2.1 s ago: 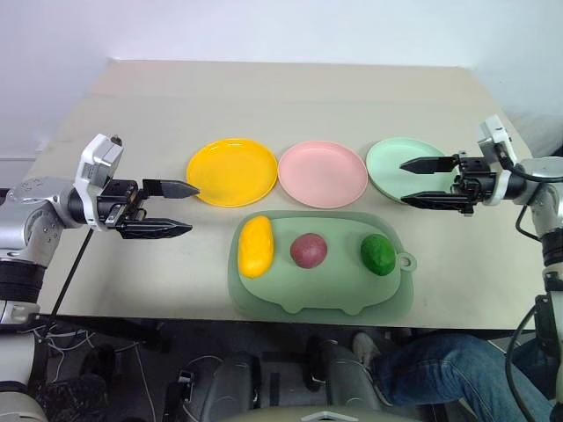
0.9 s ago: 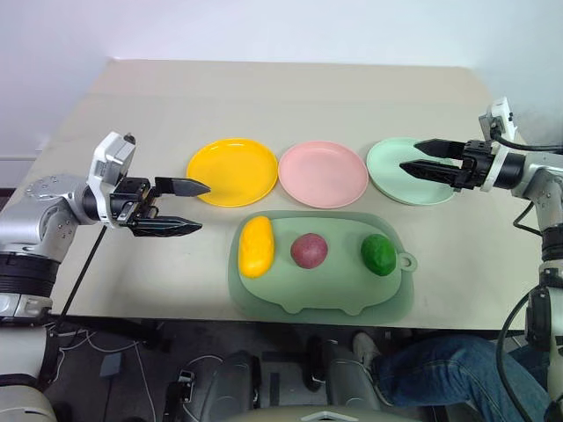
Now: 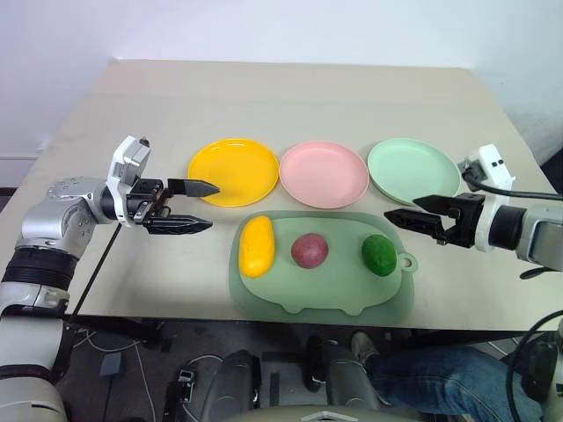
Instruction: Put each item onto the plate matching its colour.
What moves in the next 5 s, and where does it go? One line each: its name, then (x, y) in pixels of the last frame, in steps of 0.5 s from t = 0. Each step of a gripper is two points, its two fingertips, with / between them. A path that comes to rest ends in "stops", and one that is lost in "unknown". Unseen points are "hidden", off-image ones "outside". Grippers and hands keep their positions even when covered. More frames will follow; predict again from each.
green lime: (378, 255) (378, 255) (378, 253) (377, 230) (393, 183) (398, 162) (391, 165) stops
purple-red passion fruit: (309, 251) (309, 251) (309, 251) (309, 251) (309, 251) (307, 251) (305, 251) (305, 251) (305, 251) (305, 248) (310, 223)
right gripper: (413, 200)/(384, 214) (397, 225)/(367, 235) (382, 246)/(356, 260) (382, 227)/(359, 241) (398, 178)/(375, 192) (413, 146)/(387, 157) (410, 147)/(381, 156) (358, 196)/(341, 222) (322, 222)/(308, 253) (311, 231)/(297, 262) (316, 212)/(302, 235)

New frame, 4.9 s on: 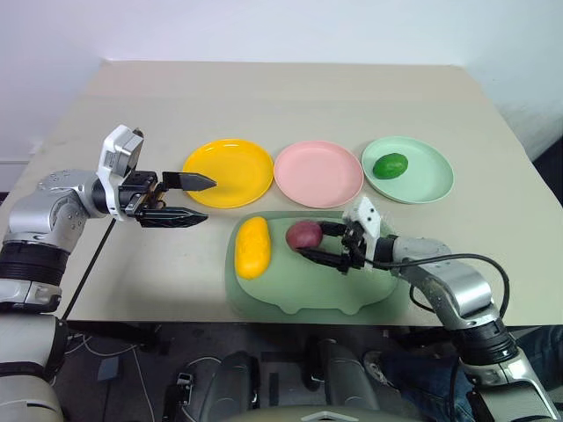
purple-red passion fruit: (304, 236) (335, 168) (330, 179) stops
yellow mango: (252, 248) (252, 248) (252, 248) (252, 248) (252, 248) (252, 248) (253, 248) (255, 247) (255, 247) (257, 247) (245, 216)
left gripper: (216, 184)/(208, 217) (217, 184)/(209, 217) (214, 183)/(206, 216) (218, 183)/(209, 216) (221, 187)/(213, 219) (227, 210)/(234, 228) (232, 242)/(241, 250) (232, 237)/(238, 238) (243, 236)/(251, 235) (263, 247)/(271, 247) (247, 216)/(259, 219)
right gripper: (310, 224)/(296, 250) (343, 162)/(324, 174) (344, 156)/(317, 168) (384, 145)/(368, 169) (387, 201)/(391, 240) (383, 200)/(384, 236) (379, 199)/(379, 234) (379, 199)/(377, 233) (380, 201)/(376, 234) (379, 200)/(376, 233) (378, 191)/(373, 223)

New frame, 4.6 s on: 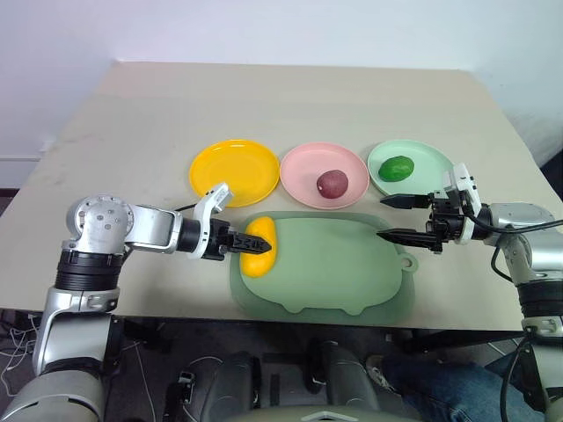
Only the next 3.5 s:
yellow mango: (259, 247) (242, 208) (227, 174) (217, 167) (218, 166) (226, 169) stops
left gripper: (264, 247)/(272, 247) (243, 208)/(256, 211) (225, 175)/(241, 181) (214, 167)/(230, 173) (204, 163)/(225, 169) (200, 158)/(225, 168) (210, 161)/(223, 184) (205, 210)/(200, 250)
right gripper: (379, 200)/(376, 233) (378, 189)/(372, 220) (378, 176)/(369, 205) (382, 169)/(369, 197) (382, 172)/(369, 200) (381, 174)/(371, 203) (382, 175)/(375, 206) (389, 177)/(384, 208)

